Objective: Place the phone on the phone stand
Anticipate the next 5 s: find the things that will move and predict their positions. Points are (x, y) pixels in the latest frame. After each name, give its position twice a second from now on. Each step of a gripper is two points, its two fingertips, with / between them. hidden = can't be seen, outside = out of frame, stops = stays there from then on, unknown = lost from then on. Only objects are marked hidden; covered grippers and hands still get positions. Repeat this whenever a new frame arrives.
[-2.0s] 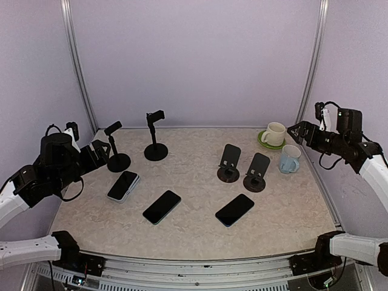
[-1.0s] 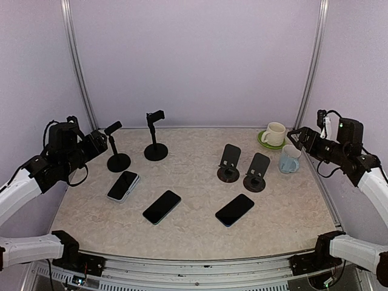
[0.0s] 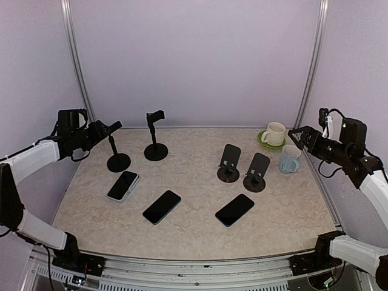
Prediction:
black clamp phone stand with round base: (118, 149) (118, 149) (118, 149) (118, 149) (125, 143) (148, 150) (176, 170) (194, 177) (196, 180) stops
robot's left gripper: (98, 137)/(109, 129) (103, 135)/(110, 130) (106, 132)/(111, 129) (107, 131)/(110, 129) (111, 125)/(114, 123) (135, 129)/(139, 128) (166, 147)/(169, 146) (185, 153)/(188, 154) (188, 156)/(191, 157) (185, 146)/(194, 149) (165, 155)/(180, 159)
robot's right gripper: (290, 132)/(304, 140) (290, 132)/(304, 140) (291, 131)/(305, 139) (291, 132)/(305, 140) (290, 134)/(303, 142) (288, 134)/(301, 141) (284, 134)/(296, 140) (283, 137)/(294, 142) (282, 138)/(294, 143) stops

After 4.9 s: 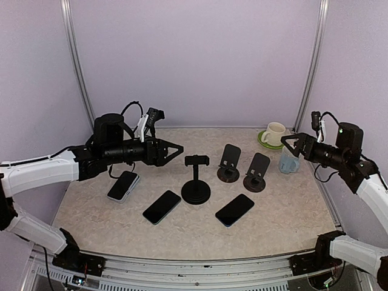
robot's left gripper: (169, 145)/(183, 150) (158, 166)/(174, 171) (152, 181)/(171, 187) (149, 194)/(170, 203) (153, 199)/(173, 210) stops
robot's right gripper: (282, 139)/(294, 144) (279, 141)/(292, 147) (276, 143)/(289, 149) (275, 144)/(287, 150) (274, 145)/(286, 151) (274, 146)/(286, 152) stops

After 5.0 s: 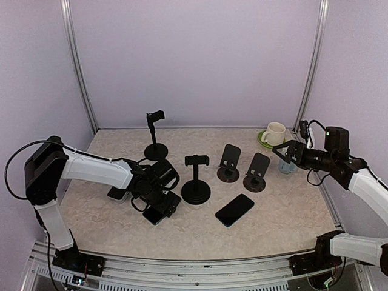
black phone with teal edge: (162, 207) (162, 207) (163, 208) (161, 209) (155, 212) (156, 213) (162, 207) (171, 196) (177, 188) (180, 185) (183, 185)
robot's left gripper: (155, 200)/(174, 212) (156, 201)/(174, 212) (159, 203)/(173, 213) (157, 202)/(172, 211) (149, 207)/(165, 216) (149, 203)/(166, 212) (156, 198)/(174, 210) (161, 188)/(182, 200) (164, 180)/(187, 191) (168, 177)/(191, 189) (170, 177)/(194, 189)
robot's right gripper: (273, 149)/(285, 154) (273, 150)/(286, 155) (274, 149)/(286, 155) (274, 149)/(286, 155) (273, 149)/(285, 155) (259, 153)/(269, 152) (241, 159)/(248, 149) (215, 171)/(224, 157) (198, 176)/(209, 162) (184, 173)/(196, 164) (177, 178)/(186, 171)

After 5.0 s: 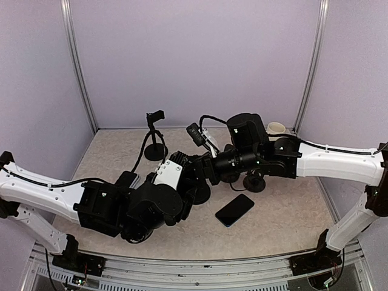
black phone with teal edge: (184, 186) (185, 187) (185, 187) (185, 186) (189, 179) (206, 169) (218, 162) (224, 162) stops
robot's left gripper: (171, 177)/(194, 189) (172, 178)/(196, 190) (173, 180)/(197, 192) (170, 178)/(198, 192) (155, 168)/(189, 179) (146, 160)/(176, 168) (153, 156)/(178, 162) (164, 159)/(184, 167) (172, 160)/(188, 166) (179, 158)/(190, 162) (183, 158)/(191, 162)
robot's right gripper: (176, 178)/(186, 171) (175, 179)/(181, 175) (175, 178)/(177, 177) (175, 178)/(176, 177) (183, 171)/(184, 170) (207, 157)/(208, 155) (215, 153)/(215, 151) (220, 154)/(220, 152) (224, 153)/(225, 151) stops

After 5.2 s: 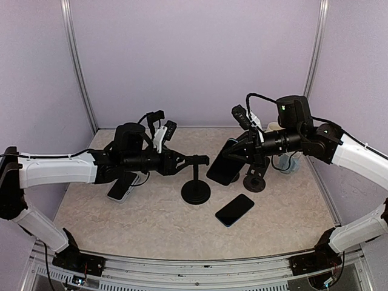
black clamp phone stand with round base: (196, 180) (196, 180) (196, 180) (196, 180) (196, 181) (196, 182) (196, 182) (196, 182) (196, 184) (196, 191) (197, 197)
black phone with teal edge: (227, 162) (226, 162) (225, 164) (224, 165) (222, 165) (220, 164) (220, 164) (220, 162) (217, 153) (204, 162) (195, 180)
robot's left gripper: (184, 158)/(191, 161) (185, 160)/(191, 162) (186, 160)/(190, 161) (187, 161)/(190, 162) (188, 162)/(192, 165) (187, 162)/(191, 164) (187, 162)/(191, 165) (189, 163)/(191, 165) (188, 164)/(190, 166) (186, 171)/(188, 173) (189, 178)/(191, 181)
robot's right gripper: (224, 153)/(224, 151) (223, 154)/(224, 152) (223, 154)/(223, 152) (220, 159)/(220, 157) (217, 156)/(217, 154) (217, 156)/(217, 154) (217, 155)/(217, 153) (217, 155)/(217, 153) (217, 141)/(217, 139) (200, 152)/(199, 151) (189, 177)/(188, 174)

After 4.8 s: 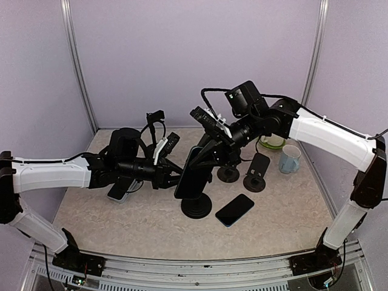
black phone with teal edge: (194, 173) (196, 186) (195, 187) (196, 188) (198, 187) (197, 187) (197, 187) (196, 187) (196, 187) (195, 186) (193, 185)
robot's left gripper: (188, 176)/(190, 178) (190, 179)/(191, 182) (190, 181)/(191, 185) (190, 182)/(191, 185) (189, 181)/(190, 184) (189, 180)/(190, 183) (186, 179)/(187, 182) (183, 180)/(184, 183) (182, 180)/(183, 183) (180, 180)/(181, 183) (178, 180)/(180, 183)
robot's right gripper: (191, 165)/(189, 163) (191, 182)/(189, 180) (187, 183)/(186, 181) (190, 180)/(189, 179) (191, 181)/(190, 180) (192, 181)/(191, 179) (192, 181)/(191, 180) (191, 182)/(190, 180) (191, 182)/(190, 180) (191, 182)/(190, 180) (188, 180)/(187, 178)

